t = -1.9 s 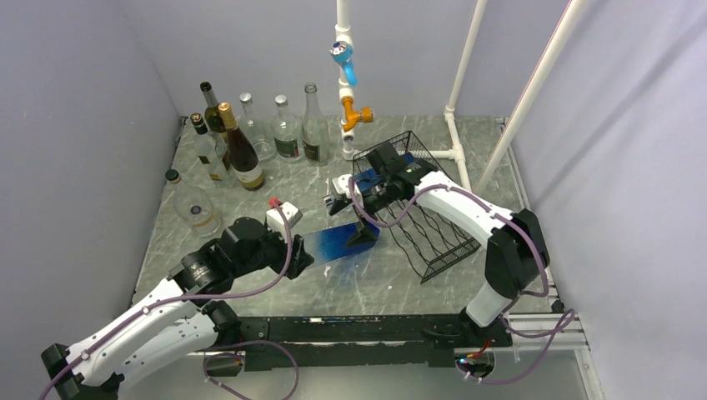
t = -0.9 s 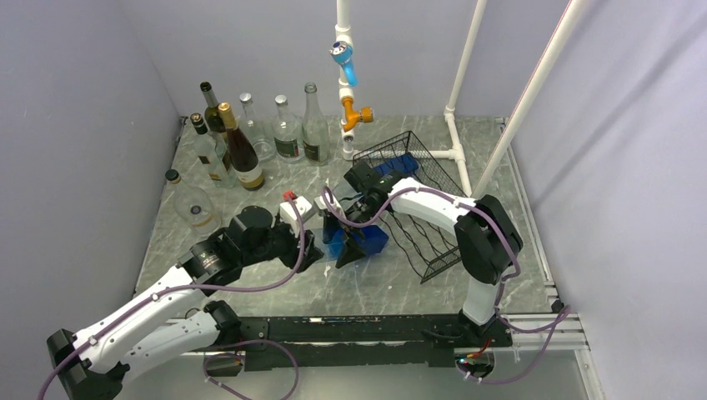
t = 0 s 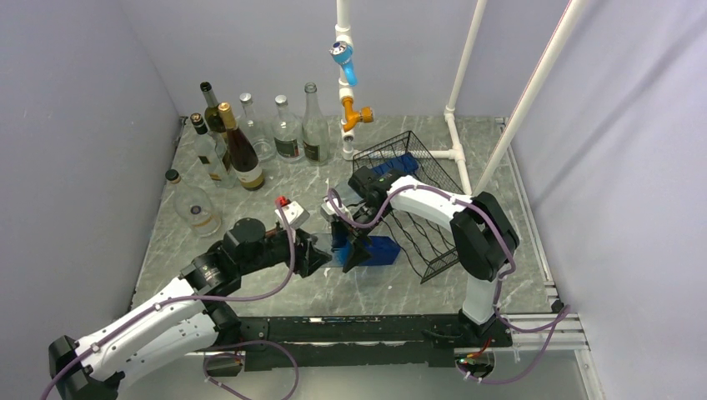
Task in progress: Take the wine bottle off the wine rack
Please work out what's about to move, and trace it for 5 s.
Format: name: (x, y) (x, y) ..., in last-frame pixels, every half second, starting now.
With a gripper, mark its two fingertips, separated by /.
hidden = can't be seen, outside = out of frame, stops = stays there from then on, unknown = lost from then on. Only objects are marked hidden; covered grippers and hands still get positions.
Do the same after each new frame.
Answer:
blue square glass bottle: (357, 251) (355, 250) (354, 248) (353, 243) (352, 242) (352, 242) (352, 242) (353, 242) (356, 242) (346, 253) (330, 252)
robot's left gripper: (317, 240)/(330, 255) (308, 230)/(328, 248) (295, 225)/(314, 244) (297, 226)/(312, 248) (313, 223)/(328, 247) (322, 221)/(337, 246) (333, 217)/(349, 243) (340, 215)/(354, 238) (345, 215)/(356, 233) (342, 221)/(352, 239) (330, 219)/(342, 238)
robot's right gripper: (342, 271)/(330, 256) (344, 271)/(332, 255) (344, 267)/(332, 252) (344, 260)/(332, 245) (344, 259)/(332, 244) (344, 258)/(332, 243) (345, 259)/(332, 244) (346, 259)/(333, 244) (347, 258)/(335, 243) (353, 263)/(332, 239) (357, 255)/(338, 231)

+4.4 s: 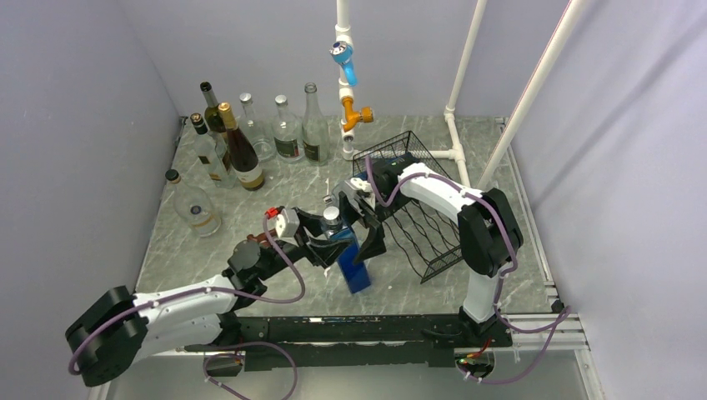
blue square glass bottle: (348, 253) (332, 254) (317, 230) (302, 206) (291, 186) (285, 173) (280, 159) (277, 154) stops
robot's left gripper: (343, 220)/(353, 238) (332, 221)/(344, 239) (317, 200)/(332, 218) (298, 174)/(316, 186) (280, 150)/(300, 159) (270, 130)/(290, 136) (268, 121)/(288, 126) (267, 119)/(287, 123) (263, 119)/(283, 123) (247, 103)/(277, 107) (243, 103)/(277, 107)
robot's right gripper: (352, 262)/(331, 239) (357, 256)/(338, 232) (359, 253)/(340, 228) stops

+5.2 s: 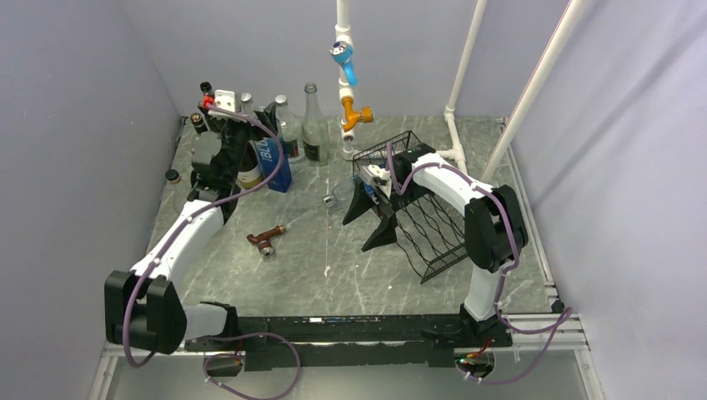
robot's left gripper: (238, 98)/(274, 103) (236, 117)/(270, 122) (252, 174)/(280, 181) (280, 205)/(300, 208) (303, 214)/(327, 222) (314, 196)/(336, 216) (327, 185)/(342, 212) (335, 177)/(349, 203) (340, 173)/(353, 199) stops
robot's right gripper: (362, 249)/(344, 224) (360, 242)/(343, 220) (360, 232)/(356, 204) (376, 222)/(381, 192) (378, 217)/(385, 188) (380, 215)/(387, 187) (382, 216)/(389, 187) (385, 216)/(392, 188) (387, 213)/(395, 185) stops

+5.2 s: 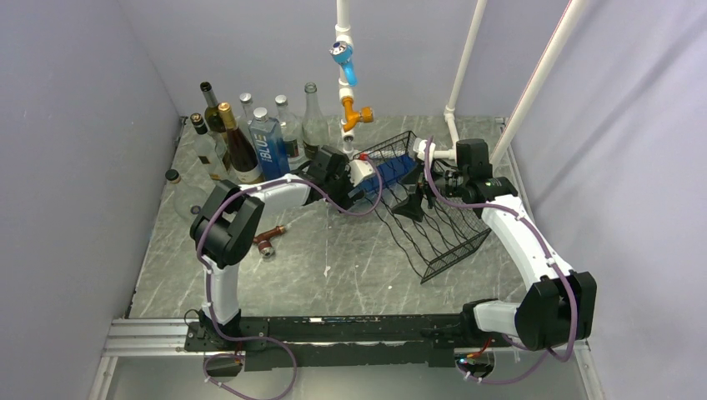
blue square glass bottle: (378, 178) (378, 178) (372, 182) (360, 190) (351, 207) (343, 222) (335, 236) (331, 245) (333, 251) (336, 253) (337, 255)
robot's left gripper: (341, 180)/(354, 204) (344, 186)/(353, 203) (339, 191)/(347, 207) (322, 197)/(331, 214) (309, 213)/(319, 230) (301, 230)/(313, 246) (299, 245)/(312, 258) (304, 259)/(319, 266) (309, 263)/(323, 266) (313, 264)/(327, 266) (315, 263)/(328, 264)
robot's right gripper: (392, 209)/(400, 182) (392, 209)/(401, 182) (392, 209)/(401, 182) (392, 209)/(401, 182) (392, 212)/(399, 184) (394, 231)/(393, 199) (380, 257)/(370, 223) (353, 267)/(341, 233) (345, 268)/(334, 234) (343, 269)/(332, 236) (340, 264)/(331, 237)

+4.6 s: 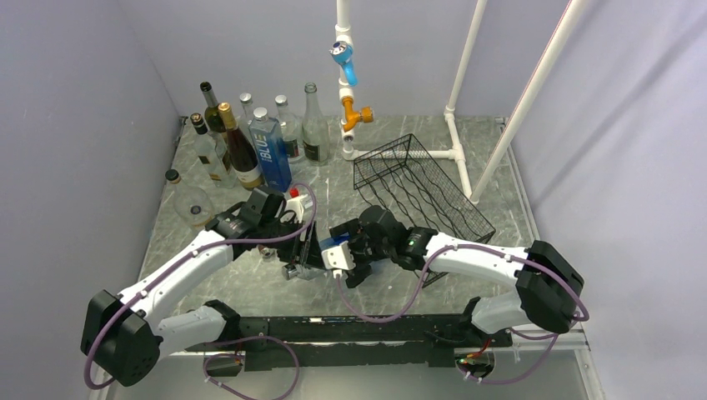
blue square glass bottle: (337, 254) (337, 255) (337, 257) (340, 260) (346, 259) (353, 256) stops
robot's left gripper: (313, 264)/(327, 266) (315, 266)/(328, 266) (311, 265)/(325, 265) (305, 249)/(322, 254) (287, 222)/(307, 237) (282, 217)/(302, 244) (298, 223)/(311, 257) (310, 225)/(320, 259) (321, 228)/(331, 261) (331, 229)/(340, 261) (336, 229)/(346, 261)
robot's right gripper: (343, 268)/(332, 236) (338, 260)/(332, 240) (336, 262)/(329, 240) (341, 271)/(334, 249) (345, 274)/(338, 253) (348, 272)/(343, 251) stops

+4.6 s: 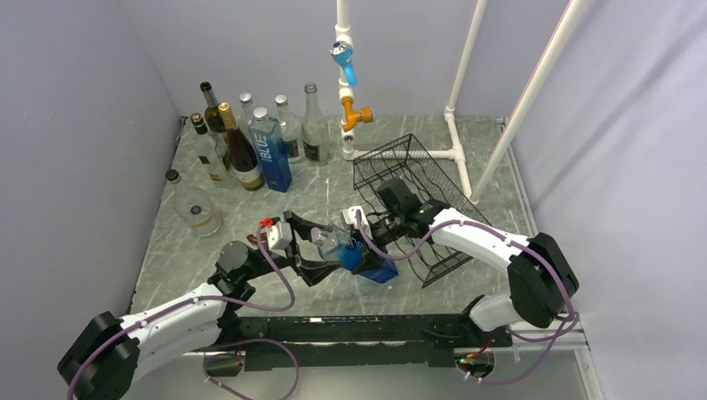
blue square glass bottle: (357, 254) (357, 254) (356, 253) (348, 253) (331, 238) (321, 210) (312, 182) (308, 168) (306, 158) stops
robot's left gripper: (333, 229)/(343, 261) (338, 229)/(347, 260) (341, 233)/(347, 254) (334, 233)/(342, 253) (317, 217)/(330, 236) (303, 183)/(320, 197) (294, 153)/(312, 163) (295, 136)/(314, 144) (294, 127)/(313, 134) stops
robot's right gripper: (351, 271)/(345, 251) (352, 271)/(345, 251) (352, 271)/(345, 252) (351, 266)/(340, 234) (364, 257)/(354, 223) (365, 256)/(355, 223) (368, 252)/(359, 218) stops

